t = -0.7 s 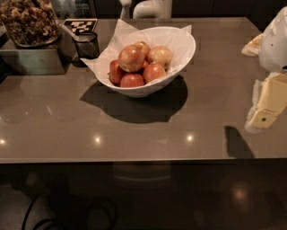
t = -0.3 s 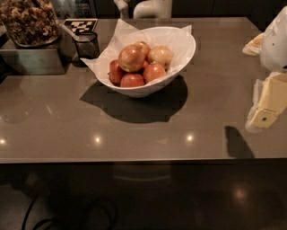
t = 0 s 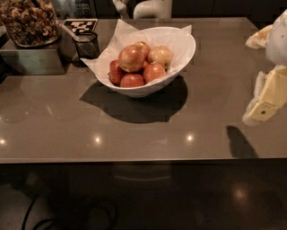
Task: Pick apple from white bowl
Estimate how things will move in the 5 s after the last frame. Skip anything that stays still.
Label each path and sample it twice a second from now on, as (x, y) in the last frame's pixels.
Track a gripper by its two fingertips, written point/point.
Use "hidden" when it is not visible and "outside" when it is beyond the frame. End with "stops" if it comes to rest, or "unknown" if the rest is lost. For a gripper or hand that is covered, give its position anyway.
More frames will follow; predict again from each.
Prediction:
cream robot gripper: (248, 121)/(248, 44) (243, 79)/(266, 11) (239, 63)/(270, 0) (226, 56)/(256, 0) (195, 45)/(221, 0) (173, 51)/(198, 2) (157, 59)/(177, 13) (154, 58)/(174, 11) (148, 56)/(167, 11) (142, 54)/(159, 13) (140, 52)/(155, 17)

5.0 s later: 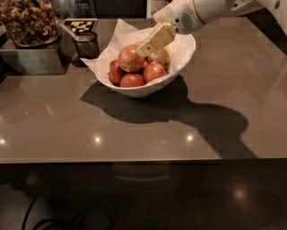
red-yellow apple: (131, 58) (131, 58) (131, 58) (131, 58) (131, 58) (131, 58) (131, 58) (131, 57) (131, 56) (132, 54) (136, 50)
cream robot gripper: (140, 52)/(155, 17) (137, 58)/(152, 22) (133, 63)/(150, 28) (130, 68)/(148, 32) (128, 70)/(146, 35) (125, 70)/(144, 35) (123, 70)/(142, 35) (120, 71)/(140, 36) (121, 68)/(138, 40) (123, 64)/(138, 41) (128, 61)/(141, 38)

